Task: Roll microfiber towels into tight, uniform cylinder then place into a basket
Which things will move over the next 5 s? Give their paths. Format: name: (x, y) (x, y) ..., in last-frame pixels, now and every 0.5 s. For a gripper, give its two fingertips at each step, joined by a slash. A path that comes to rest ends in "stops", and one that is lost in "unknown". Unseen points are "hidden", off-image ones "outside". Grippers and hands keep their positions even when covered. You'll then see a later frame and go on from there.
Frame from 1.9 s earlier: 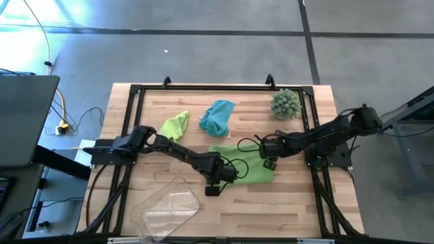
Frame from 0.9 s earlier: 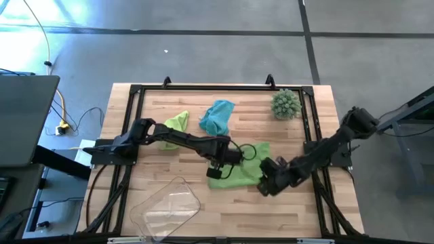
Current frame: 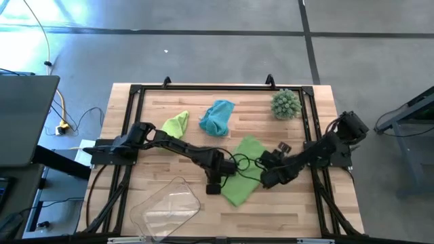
robot's left gripper: (217, 179)/(217, 182) (222, 179)/(222, 183) (221, 183)/(221, 186) (229, 190)/(229, 194) (222, 181)/(221, 184) (220, 165)/(220, 169) (226, 178)/(223, 185) (228, 187)/(224, 194) (229, 191)/(225, 197) (229, 192)/(226, 199) (227, 195)/(226, 196)
robot's right gripper: (266, 158)/(269, 154) (257, 167)/(260, 163) (260, 172)/(264, 168) (257, 161)/(260, 157) (263, 166)/(264, 161) (269, 160)/(271, 155) (262, 179)/(263, 172) (267, 197)/(265, 187) (265, 199)/(263, 190) (262, 202)/(261, 192) (261, 201)/(261, 197)

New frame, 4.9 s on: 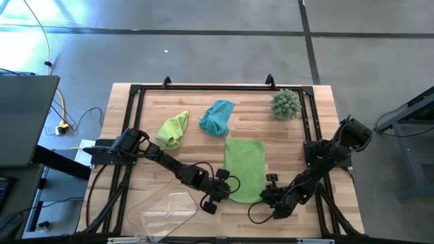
robot's left gripper: (227, 195)/(227, 197) (225, 193)/(225, 193) (225, 193)/(225, 193) (225, 193)/(225, 193) (225, 194)/(225, 194) (227, 189)/(227, 189) (230, 180)/(230, 181) (230, 179)/(230, 180) (230, 179)/(230, 180) (229, 181)/(230, 183) (231, 178)/(231, 185)
robot's right gripper: (261, 201)/(260, 196) (261, 197)/(261, 197) (260, 206)/(258, 198) (256, 210)/(254, 202) (254, 206)/(254, 204) (259, 198)/(259, 197) (260, 192)/(260, 192) (262, 198)/(262, 194) (254, 192)/(255, 187) (257, 193)/(257, 187) (258, 193)/(259, 188)

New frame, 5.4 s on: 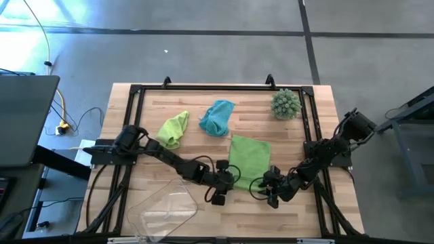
green microfiber towel: (248, 164) (244, 164) (232, 166) (233, 166) (233, 166) (233, 166) (235, 163) stops
robot's left gripper: (234, 183)/(233, 188) (227, 188)/(227, 193) (227, 190)/(228, 195) (226, 188)/(226, 193) (225, 189)/(225, 194) (226, 190)/(226, 195) (223, 183)/(223, 189) (224, 186)/(222, 191) (222, 176)/(221, 185) (218, 186)/(218, 187) (218, 184)/(218, 184)
robot's right gripper: (258, 193)/(258, 187) (257, 190)/(257, 184) (253, 185)/(253, 179) (255, 188)/(253, 180) (256, 185)/(253, 175) (256, 186)/(253, 177) (256, 181)/(256, 177) (255, 179)/(255, 179) (253, 181)/(253, 181) (253, 185)/(253, 185) (252, 185)/(252, 185)

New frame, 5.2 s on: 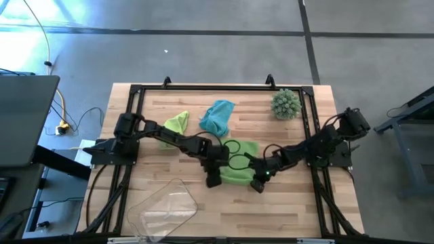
robot's left gripper: (219, 178)/(219, 179) (215, 190)/(215, 190) (219, 181)/(219, 181) (221, 181)/(221, 181) (221, 181)/(221, 181) (221, 182)/(221, 182) (221, 181)/(222, 182) (222, 173)/(222, 179) (219, 166)/(219, 174) (224, 168)/(222, 175) (225, 166)/(223, 174)
robot's right gripper: (251, 183)/(251, 183) (250, 186)/(250, 186) (251, 181)/(251, 180) (264, 183)/(265, 179) (252, 191)/(251, 185) (250, 185)/(250, 179) (252, 186)/(252, 178) stops

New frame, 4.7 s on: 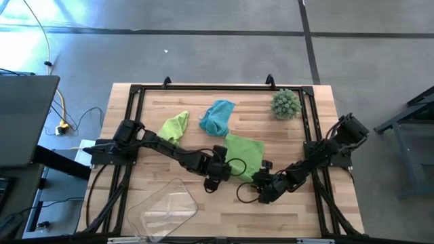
green microfiber towel: (242, 158) (241, 159) (237, 163) (236, 170) stops
robot's left gripper: (225, 164)/(224, 171) (223, 168)/(222, 174) (220, 182)/(220, 182) (219, 192)/(219, 192) (219, 193)/(219, 193) (218, 185)/(217, 189) (221, 181)/(220, 187) (221, 183)/(220, 189) (221, 185)/(220, 191) (222, 179)/(221, 185) (219, 184)/(217, 190)
robot's right gripper: (252, 184)/(253, 177) (251, 184)/(253, 177) (252, 180)/(253, 177) (253, 189)/(253, 189) (252, 187)/(252, 187) (251, 186)/(251, 186) (250, 185)/(250, 185) (250, 185)/(250, 185) (250, 185)/(250, 185) (249, 185)/(249, 185) (253, 185)/(253, 182)

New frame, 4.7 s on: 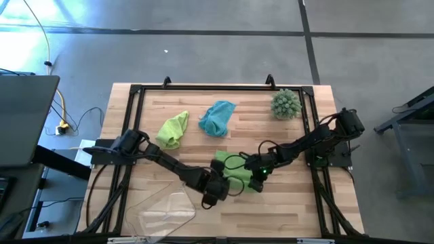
green microfiber towel: (235, 172) (234, 172) (234, 172) (234, 172) (233, 172) (231, 170) (229, 169) (233, 166) (236, 162) (235, 159) (235, 158)
robot's left gripper: (221, 179)/(220, 185) (219, 184)/(217, 190) (219, 184)/(217, 190) (219, 184)/(218, 190) (218, 184)/(217, 190) (218, 183)/(217, 189) (215, 178)/(214, 185) (214, 178)/(213, 185) (219, 171)/(219, 177) (224, 171)/(223, 178) (223, 165)/(222, 171)
robot's right gripper: (249, 186)/(249, 184) (254, 184)/(254, 180) (253, 193)/(252, 187) (250, 190)/(249, 183) (249, 188)/(249, 180) (249, 184)/(250, 178) (249, 180)/(249, 180) (249, 180)/(249, 180) (249, 178)/(249, 178) (249, 169)/(249, 169) (250, 168)/(250, 168)

